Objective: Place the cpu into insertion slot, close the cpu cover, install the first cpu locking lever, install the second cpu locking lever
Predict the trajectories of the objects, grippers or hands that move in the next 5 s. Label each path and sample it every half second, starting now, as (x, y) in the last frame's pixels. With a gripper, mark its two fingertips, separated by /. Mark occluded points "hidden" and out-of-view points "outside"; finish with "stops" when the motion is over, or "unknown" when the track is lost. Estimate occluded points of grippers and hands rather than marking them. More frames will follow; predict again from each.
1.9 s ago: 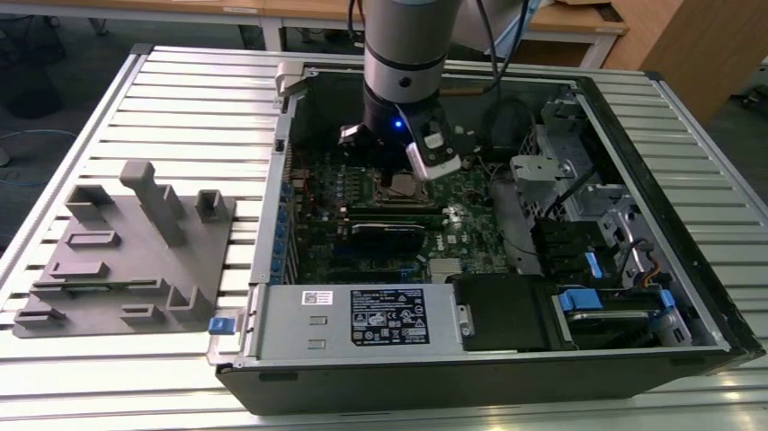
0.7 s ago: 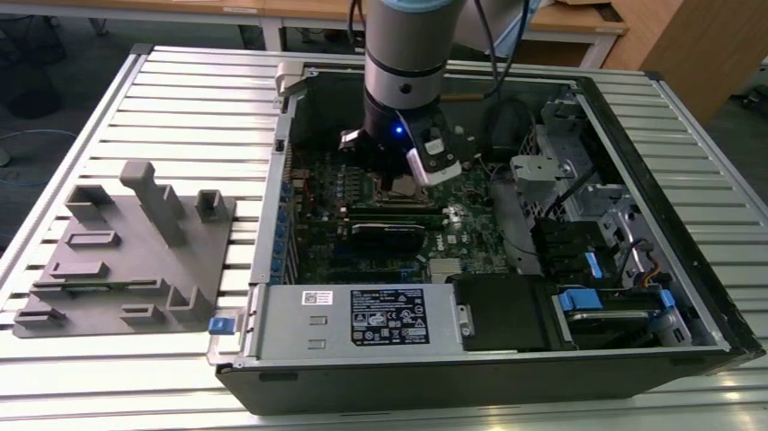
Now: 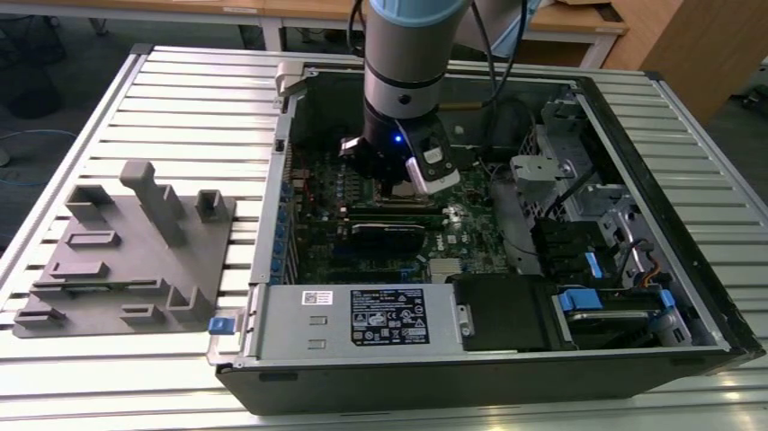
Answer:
gripper: (390, 198)/(390, 198) (390, 198)/(390, 198) (390, 198)/(390, 198) (390, 199)/(390, 199) (390, 200)/(390, 200) (390, 202)/(389, 202) (390, 204)/(389, 204) (389, 206)/(389, 206) (388, 208)/(387, 208) (381, 211)/(381, 211) (381, 211)/(381, 211)

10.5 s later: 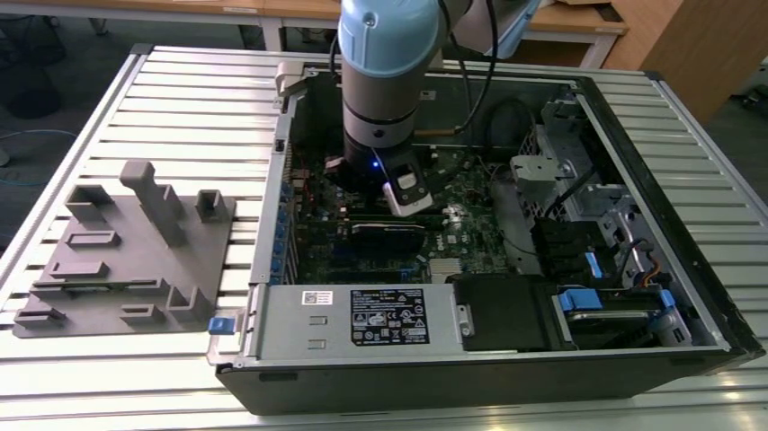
gripper: (375, 208)/(375, 208) (375, 205)/(375, 205) (376, 199)/(375, 199) (376, 192)/(376, 192) (377, 192)/(377, 192) (381, 195)/(380, 195) (384, 194)/(383, 194) (388, 190)/(387, 190) (393, 187)/(393, 187) (401, 186)/(400, 186) (405, 184)/(405, 184)

